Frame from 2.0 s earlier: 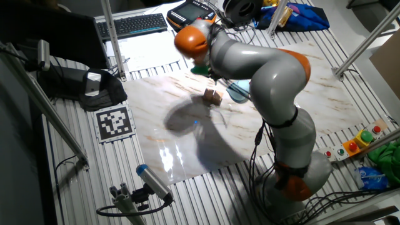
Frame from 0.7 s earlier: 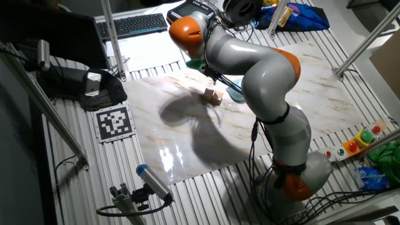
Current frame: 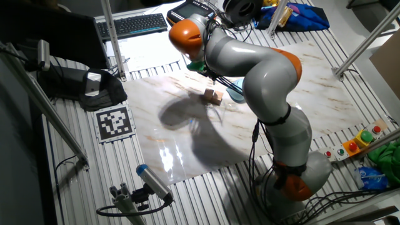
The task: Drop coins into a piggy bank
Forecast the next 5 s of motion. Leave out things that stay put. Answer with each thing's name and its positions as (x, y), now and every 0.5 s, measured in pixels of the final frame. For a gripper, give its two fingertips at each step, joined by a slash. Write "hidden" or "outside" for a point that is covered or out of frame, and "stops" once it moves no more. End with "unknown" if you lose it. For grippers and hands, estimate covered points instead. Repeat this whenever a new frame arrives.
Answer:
gripper: (213, 79)/(214, 79) (213, 79)/(213, 79) (213, 79)/(213, 79) (213, 79)/(214, 79) (217, 75)/(218, 75) (227, 73)/(227, 72) (235, 72)/(235, 72) (235, 73)/(235, 73) stops

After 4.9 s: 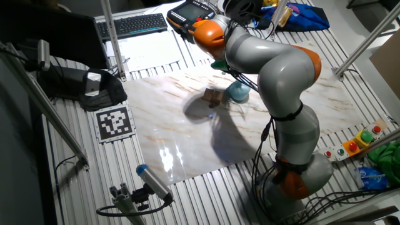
gripper: (236, 75)/(236, 75) (236, 76)/(236, 76) (236, 76)/(236, 76) (236, 77)/(236, 77) (236, 77)/(236, 77) (236, 78)/(236, 78) (236, 79)/(237, 79) (235, 78)/(238, 79) (235, 76)/(237, 76) (231, 75)/(231, 75) (228, 74)/(228, 74)

